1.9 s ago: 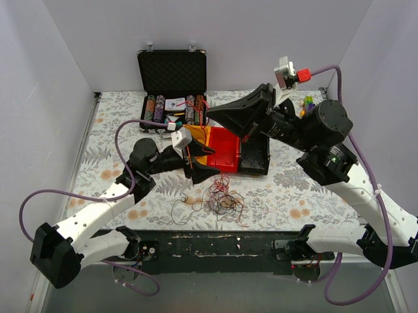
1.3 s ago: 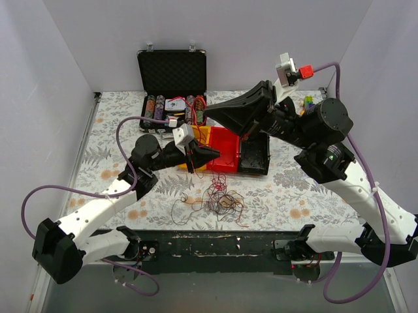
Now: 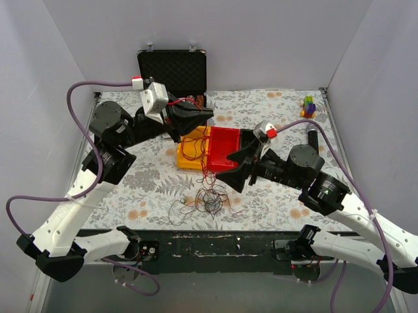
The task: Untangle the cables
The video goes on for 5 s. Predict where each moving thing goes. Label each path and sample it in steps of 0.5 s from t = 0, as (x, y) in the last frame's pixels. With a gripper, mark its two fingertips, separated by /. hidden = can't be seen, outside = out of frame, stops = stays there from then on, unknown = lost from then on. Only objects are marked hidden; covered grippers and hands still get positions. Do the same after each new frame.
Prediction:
red cable: (199, 140) (199, 139) (198, 138) (195, 131) (178, 107) (142, 85) (106, 63) (90, 55) (123, 74) (156, 93) (169, 95)
red cable: (208, 180) (207, 179) (207, 178) (210, 177) (220, 179) (225, 187) (230, 194) (232, 198) stops
tangle of thin dark cables: (205, 202) (205, 202) (205, 202) (206, 202) (209, 202) (211, 203) stops
robot's left gripper: (213, 110)/(214, 112) (212, 107)/(213, 109) (212, 108)/(213, 110) (204, 97)/(206, 99) (185, 69)/(187, 72) (156, 36)/(159, 38) outside outside (176, 41)/(178, 43) (201, 71)/(202, 73) (196, 65)/(198, 66)
robot's right gripper: (216, 174)/(226, 156) (199, 163)/(205, 150) (188, 148)/(191, 144) (216, 172)/(216, 172) (256, 200)/(256, 200) (266, 208)/(266, 208) (271, 211)/(271, 211) (271, 211)/(271, 211) (261, 193)/(261, 193) (260, 188)/(260, 188) (258, 188)/(258, 188)

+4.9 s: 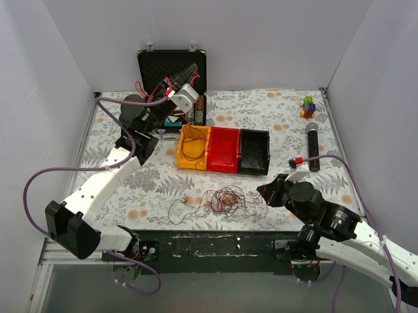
red cable: (168, 95) (175, 98) (180, 114) (185, 127) (190, 138) (190, 137) (190, 137) (191, 135) (193, 134) (194, 131) (195, 127)
red cable: (233, 198) (233, 198) (233, 198) (234, 197) (234, 195) (232, 193) (231, 191) stops
robot's left gripper: (196, 65)/(198, 66) (199, 67)/(200, 69) (198, 87)/(199, 88) (201, 117)/(202, 119) (201, 146)/(201, 147) (196, 142)/(204, 159) (193, 138)/(202, 158) (201, 141)/(206, 154) (206, 140)/(209, 153) (199, 140)/(206, 155) (184, 110)/(202, 118)
robot's right gripper: (258, 187)/(258, 187) (259, 187)/(259, 187) (259, 187)/(259, 187) (260, 187)/(260, 187) (258, 176)/(258, 176) (256, 172)/(256, 172) (245, 162)/(245, 162) (236, 158)/(236, 158) (241, 157)/(241, 157) (244, 158)/(244, 158) (245, 158)/(245, 158)

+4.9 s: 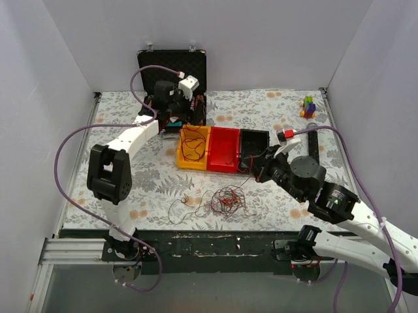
red cable: (195, 127) (195, 127) (195, 127) (195, 127) (195, 127) (195, 127) (195, 127) (195, 127) (195, 129) (196, 131) (194, 141)
robot's left gripper: (188, 106)/(205, 116) (175, 116)/(194, 117) (181, 128)/(187, 128) (185, 125)/(189, 126) (192, 130)/(193, 130) (189, 100)/(204, 105) (188, 106)/(204, 113) (192, 111)/(194, 112) (194, 98)/(195, 99) (201, 103)/(202, 105) (197, 120)/(198, 121)
robot's right gripper: (245, 158)/(245, 158) (247, 159)/(247, 159) (247, 159)/(247, 159) (247, 160)/(247, 160) (247, 160)/(247, 160) (245, 161)/(245, 161) (246, 160)/(246, 160) (246, 161)/(246, 161) (246, 161)/(246, 161) (249, 161)/(249, 161) (252, 163)/(252, 163)

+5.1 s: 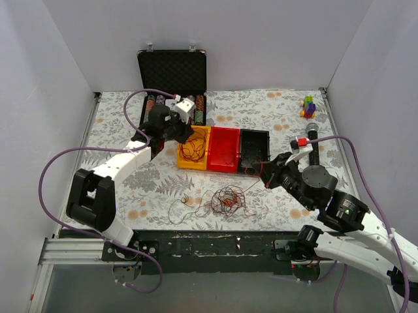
red cable: (236, 191) (236, 191) (235, 191) (232, 189) (231, 188) (232, 186) (236, 180) (241, 149) (239, 126) (232, 110) (218, 88)
robot's left gripper: (193, 131)/(194, 131) (189, 128)/(191, 130) (186, 128)/(203, 140) (206, 135)/(215, 162) (229, 170)/(233, 194) (236, 183)/(236, 185) (235, 159)/(235, 161) (233, 126)/(234, 128) (221, 87)/(222, 89) (216, 75)/(217, 78) (190, 40)/(193, 43)
robot's right gripper: (253, 164)/(253, 164) (253, 163)/(253, 163) (251, 161)/(251, 161) (239, 159)/(239, 159) (233, 151)/(233, 151) (234, 150)/(234, 150) (249, 165)/(266, 161) (237, 195)/(254, 188) (228, 195)/(243, 187) (225, 190)/(233, 187) (234, 202)/(234, 202)

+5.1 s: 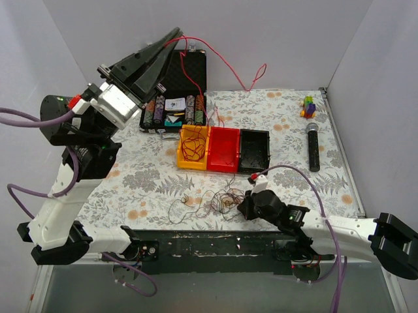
red cable: (214, 81) (216, 94) (211, 100) (208, 112) (203, 122) (196, 132) (195, 135) (195, 136) stops
robot's left gripper: (180, 28)/(182, 30) (185, 36)/(188, 38) (194, 74)/(195, 75) (194, 92)/(195, 93) (193, 98)/(194, 100) (180, 117)/(181, 118) (179, 129)/(180, 130) (181, 134)/(181, 135) (206, 133)/(207, 134) (186, 129)/(187, 130) (175, 134)/(176, 134)
robot's right gripper: (238, 206)/(238, 206) (241, 203)/(241, 203) (246, 190)/(246, 190) (251, 192)/(251, 192) (252, 192)/(252, 192) (255, 192)/(255, 192) (257, 193)/(257, 193) (259, 193)/(259, 193) stops

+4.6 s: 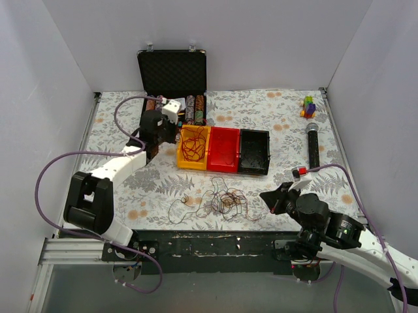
robot's left gripper: (178, 129)/(179, 130) (175, 134)/(177, 135) (173, 136)/(174, 137) (185, 146)/(186, 148) (185, 138)/(185, 139) (199, 144)/(199, 145) (200, 126)/(209, 146) (199, 142)/(208, 164) (210, 178)/(218, 196) (198, 183)/(204, 205) (191, 189)/(195, 210)
robot's right gripper: (261, 194)/(261, 194) (260, 194)/(260, 194) (260, 195)/(260, 195) (260, 195)/(260, 195) (260, 195)/(260, 195) (264, 195)/(264, 195) (264, 195)/(264, 195) (260, 194)/(260, 194) (258, 194)/(259, 194) (232, 191)/(241, 189) (207, 186)/(216, 183)

